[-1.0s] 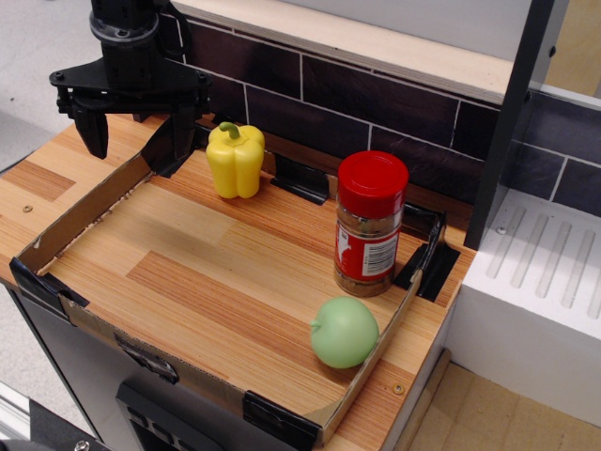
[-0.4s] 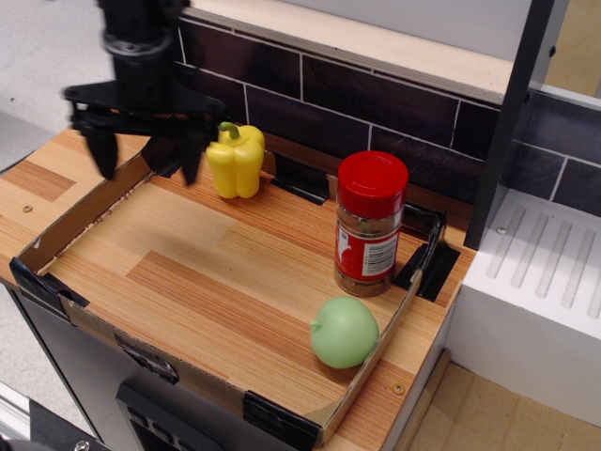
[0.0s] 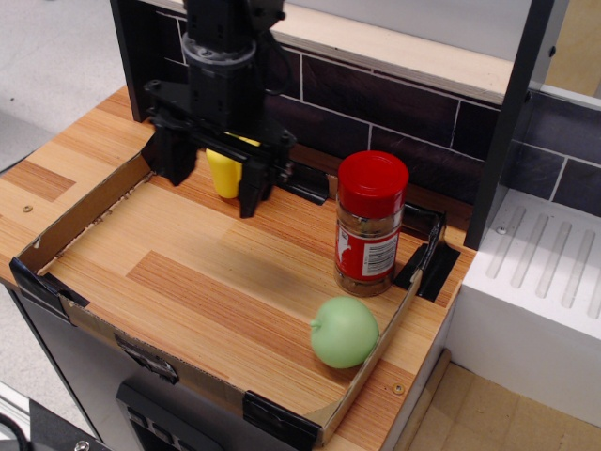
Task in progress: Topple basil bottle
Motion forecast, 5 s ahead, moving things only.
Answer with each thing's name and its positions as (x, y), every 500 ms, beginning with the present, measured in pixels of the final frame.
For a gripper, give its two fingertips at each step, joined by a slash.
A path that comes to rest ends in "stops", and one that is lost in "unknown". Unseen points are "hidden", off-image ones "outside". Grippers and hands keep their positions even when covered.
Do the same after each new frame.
basil bottle with red cap: (369, 224) (370, 223) (373, 223) (373, 224) (373, 225) (368, 219) (307, 211) (216, 199) (129, 209) (121, 218) (134, 249)
black robot gripper: (177, 185)/(247, 217) (239, 183)/(294, 227) (287, 175)/(344, 216) (319, 184)/(377, 226) (339, 177)/(400, 219) (335, 176)/(395, 215) (268, 173)/(328, 205) (171, 158)/(236, 188) (94, 160)/(156, 197) (110, 172)/(164, 222) (167, 204)/(202, 257)

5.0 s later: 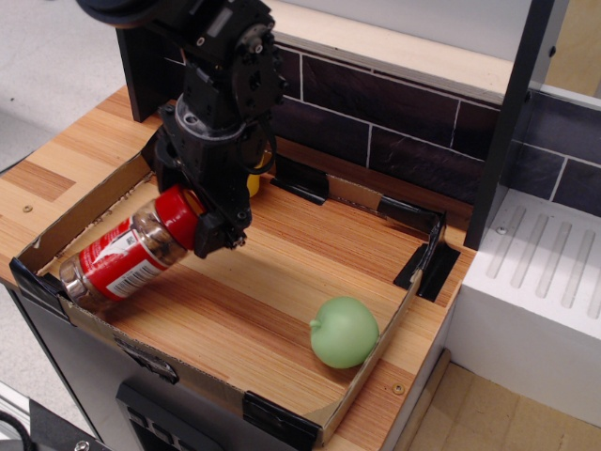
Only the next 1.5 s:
basil bottle with red cap: (134, 249) (141, 257) (148, 265) (150, 268)
black robot gripper: (167, 204)/(202, 257) (184, 217)/(212, 267) (190, 228)/(222, 272) (186, 210)/(225, 254)

